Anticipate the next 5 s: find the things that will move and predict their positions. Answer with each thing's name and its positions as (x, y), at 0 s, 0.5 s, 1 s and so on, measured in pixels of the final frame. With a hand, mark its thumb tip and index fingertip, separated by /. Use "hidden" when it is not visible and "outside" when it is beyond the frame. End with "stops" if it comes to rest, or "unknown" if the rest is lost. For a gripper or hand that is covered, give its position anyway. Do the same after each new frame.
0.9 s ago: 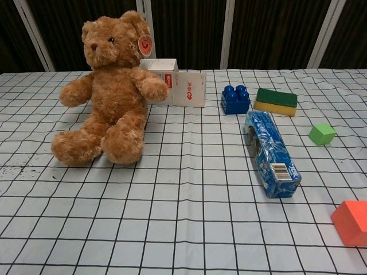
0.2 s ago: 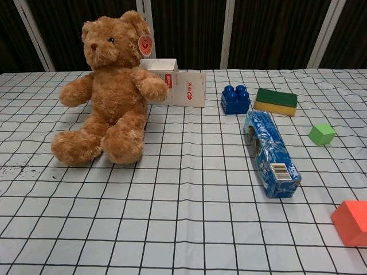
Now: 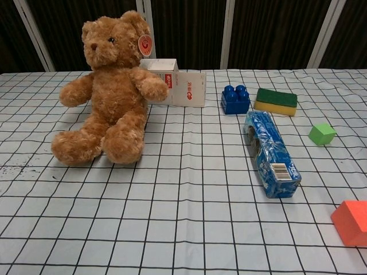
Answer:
robot hand with orange thumb: outside outside outside (48, 105)/(48, 87) (66, 100)/(61, 87) (79, 94)/(72, 83) (79, 97)/(70, 85) (76, 94)/(70, 84) (78, 85)/(70, 76) (74, 91)/(68, 82) (76, 91)/(70, 81)

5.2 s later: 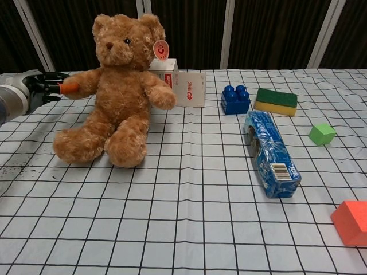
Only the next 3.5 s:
brown teddy bear: (118, 93) (111, 93) (118, 92) (120, 93) (116, 94) (116, 94) (110, 92) (110, 92)
robot hand with orange thumb: (79, 87)/(73, 77) (73, 98)/(69, 88) (78, 89)/(71, 79) (79, 88)/(72, 77) (77, 97)/(73, 86) (80, 97)/(72, 84) (89, 94)/(80, 61) outside

